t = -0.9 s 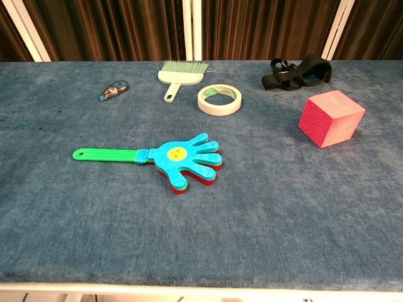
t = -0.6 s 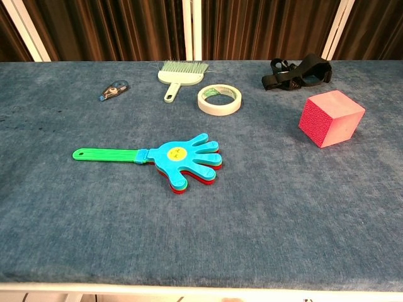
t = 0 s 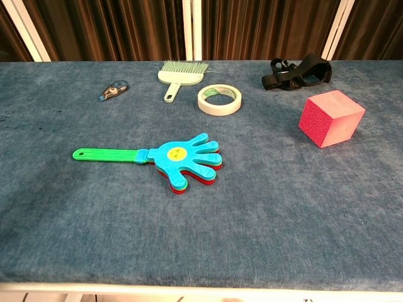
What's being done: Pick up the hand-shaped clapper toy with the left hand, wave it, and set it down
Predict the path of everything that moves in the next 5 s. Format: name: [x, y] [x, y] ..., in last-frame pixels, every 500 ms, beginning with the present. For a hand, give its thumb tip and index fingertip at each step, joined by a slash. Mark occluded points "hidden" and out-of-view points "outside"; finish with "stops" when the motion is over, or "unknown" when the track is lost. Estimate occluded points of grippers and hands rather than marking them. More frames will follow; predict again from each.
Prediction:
hand-shaped clapper toy: [169, 160] [169, 160] [169, 160] [169, 160] [169, 161] [171, 160] [171, 161] [167, 159] [164, 156] [161, 161] [170, 149]
five-fingered robot hand: outside [94, 172]/[128, 109] [117, 177]/[143, 129] [126, 169]/[145, 142] [128, 166]/[140, 148] [132, 165]/[139, 149] [128, 158]/[136, 144] [118, 159]/[127, 142] [114, 165]/[124, 152] [110, 172]/[123, 150] [120, 162]/[117, 145]

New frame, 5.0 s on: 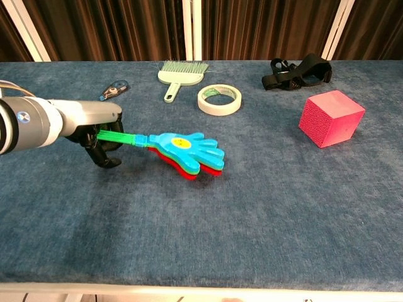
hand-shaped clapper toy: [170, 149] [180, 99] hidden [153, 62] [150, 34] hidden hidden [150, 131] hidden hidden [171, 139]
five-fingered robot hand: [120, 162]/[117, 145] [122, 94]/[117, 85] [86, 26]/[88, 16] [97, 59]/[90, 54] [99, 56]/[90, 50] outside [85, 30]/[74, 25] [98, 104]/[94, 97] [103, 36]/[90, 31] [104, 27]/[90, 24] [115, 126]/[111, 118]

